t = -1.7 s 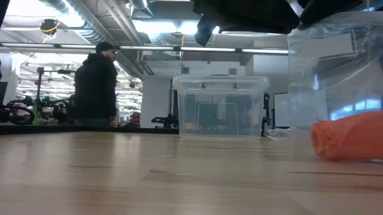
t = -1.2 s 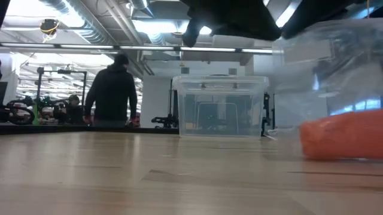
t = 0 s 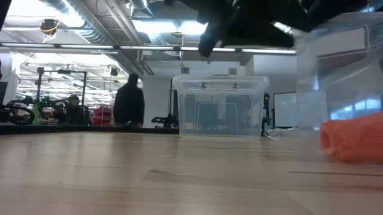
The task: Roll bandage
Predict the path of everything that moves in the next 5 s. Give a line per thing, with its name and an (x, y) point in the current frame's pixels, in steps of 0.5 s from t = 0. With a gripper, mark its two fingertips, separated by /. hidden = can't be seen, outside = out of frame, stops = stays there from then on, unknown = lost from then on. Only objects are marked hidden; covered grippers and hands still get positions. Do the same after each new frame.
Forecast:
orange bandage roll: (369, 137) (361, 134) (354, 132) (349, 130) (345, 130) (337, 127) (335, 125) (338, 126) (339, 127) (331, 125) (323, 122)
clear zipper bag: (361, 87) (353, 84) (346, 82) (341, 79) (338, 82) (330, 83) (327, 83) (330, 83) (331, 83) (326, 83) (321, 84)
robot's left gripper: (295, 43)/(311, 31) (306, 36)/(314, 30) (306, 15)/(306, 15) (307, 14)/(307, 14) (305, 11)/(305, 11) (307, 0)/(307, 0) outside (306, 1)/(306, 1) (306, 1)/(306, 1) (303, 3)/(303, 3) (301, 4)/(301, 4)
robot's right gripper: (308, 23)/(304, 27) (290, 9)/(287, 13) outside/(298, 3) outside outside (311, 16)/(310, 17) (323, 6)/(317, 10) (307, 8)/(292, 17) (311, 3)/(302, 10) (324, 12)/(322, 13) (373, 35)/(366, 38)

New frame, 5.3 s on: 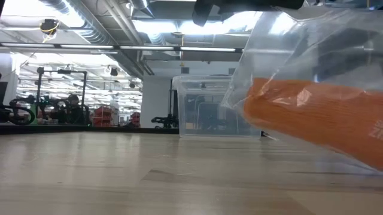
orange bandage roll: (326, 121) (327, 121) (324, 123) (311, 120) (297, 118) (304, 121) (308, 121) (299, 120) (291, 118) stops
clear zipper bag: (323, 85) (324, 84) (322, 81) (314, 81) (307, 82) (310, 83) (312, 84) (306, 84) (299, 84) stops
robot's left gripper: (302, 4)/(302, 4) (302, 3)/(302, 3) (303, 3)/(303, 3) outside outside outside outside (308, 8)/outside (305, 9)/(305, 8) (306, 5)/(306, 5) (308, 1)/(308, 1)
robot's right gripper: outside outside/(312, 26) outside/(325, 13) outside/(327, 5) (325, 5)/(320, 10) (324, 7)/(319, 12) (325, 9)/(320, 15) (321, 10)/(316, 15) (314, 10)/(310, 15) outside/(317, 4) outside/(301, 18)

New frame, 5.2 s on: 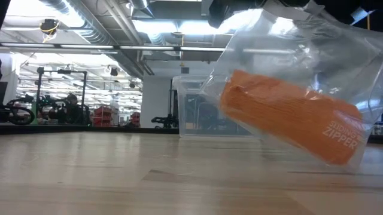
orange bandage roll: (291, 116) (282, 113) (268, 111) (254, 109) (236, 130) (232, 135) (232, 135) (232, 135) (232, 135) (232, 134) (225, 134)
clear zipper bag: (297, 84) (292, 82) (275, 79) (258, 75) (224, 88) (217, 91) (217, 91) (217, 91) (217, 94) (218, 100) (217, 111)
clear lid with black handle: (220, 81) (220, 81) (220, 81) (220, 81) (220, 81) (220, 81) (221, 80) (221, 78) (250, 86) (298, 100) (339, 120)
robot's left gripper: (308, 0)/(308, 0) outside outside outside (203, 6)/outside (153, 69)/(154, 71) (155, 76)/(157, 78) (154, 76)/(157, 77) (151, 80)/(154, 80) (151, 78)/(154, 77) (151, 78)/(153, 77)
robot's right gripper: outside/(297, 22) (308, 8)/(304, 13) (364, 34)/(356, 40) outside (272, 17)/(261, 20) (221, 54)/(224, 51) (213, 78)/(215, 77) (215, 76)/(216, 76) (236, 31)/(236, 31) (316, 19)/(315, 21) (342, 115)/(340, 115)

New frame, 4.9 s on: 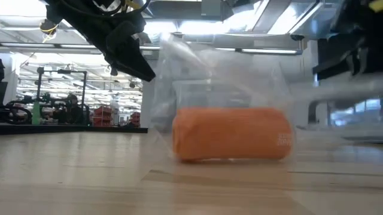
orange bandage roll: (232, 134) (208, 135) (203, 135) (199, 134) (187, 130) (175, 127) (168, 125) (169, 126) (176, 126) (189, 120) (195, 113)
clear zipper bag: (219, 104) (214, 130) (213, 133) (206, 130) (195, 118) (184, 106) (178, 98) (178, 99) (183, 97) (195, 92) (203, 87)
clear lid with black handle: (337, 110) (345, 142) stops
robot's left gripper: (151, 78)/(153, 76) (151, 78)/(153, 76) (160, 79)/(160, 70) (169, 121)/(172, 117) (169, 120)/(170, 114) (165, 88)/(163, 82) (145, 93)/(144, 89) (159, 87)/(155, 77) (172, 83)/(165, 68) (175, 68)/(174, 67) (198, 26)/(198, 26)
robot's right gripper: (340, 104)/(338, 103) (362, 116)/(354, 114) (317, 83)/(288, 78) (264, 142)/(253, 119) (206, 64)/(205, 42) (205, 51)/(200, 38) (213, 69)/(205, 55) (213, 70)/(205, 56) (214, 75)/(206, 60) (215, 62)/(209, 49) (295, 17)/(284, 32)

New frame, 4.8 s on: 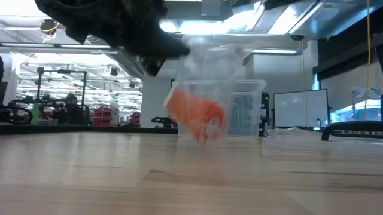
orange bandage roll: (196, 115) (193, 109) (189, 104) (186, 99) (219, 78) (236, 64) (239, 78) (241, 96) (245, 109) (250, 115) (253, 119)
clear zipper bag: (203, 89) (201, 85) (199, 80) (197, 76) (223, 52) (237, 43) (240, 61) (243, 80) (246, 93) (251, 101) (255, 105)
robot's left gripper: (187, 56)/(187, 55) (199, 26)/(199, 26) (199, 27)/(199, 26) (199, 28)/(199, 28) (189, 36)/(188, 33) (168, 34)/(165, 23) (166, 30)/(162, 19) (165, 30)/(162, 18) (166, 29)/(162, 17) (166, 29)/(163, 16) (168, 25)/(165, 12)
robot's right gripper: (273, 3)/(259, 8) (275, 19)/(270, 44) outside/(221, 28) (218, 31)/(219, 35) (231, 8)/(231, 8) (239, 4)/(239, 4) (244, 40)/(244, 40) (242, 50)/(242, 50) (246, 73)/(247, 73) (253, 84)/(253, 84) (257, 86)/(258, 86)

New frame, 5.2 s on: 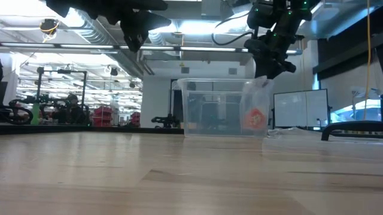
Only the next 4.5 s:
orange bandage roll: (254, 120) (254, 123) (254, 127) stops
clear lid with black handle: (346, 143) (346, 143) (346, 143) (344, 143) (341, 144) (332, 127) (305, 41) (274, 20) (242, 47) (227, 72)
robot's left gripper: (169, 22)/(166, 9) (169, 23)/(166, 10) (163, 19)/(157, 5) (162, 37)/(157, 23) (162, 37)/(157, 24) (159, 35)/(154, 21) (156, 45)/(152, 34) stops
robot's right gripper: (256, 85)/(260, 87) (252, 70)/(259, 74) (288, 34)/(287, 44) (373, 102)/(359, 108) (357, 133)/(350, 133) (348, 142)/(346, 141) (301, 52)/(299, 52) (264, 14)/(264, 14) (240, 42)/(240, 41) (224, 71)/(224, 70)

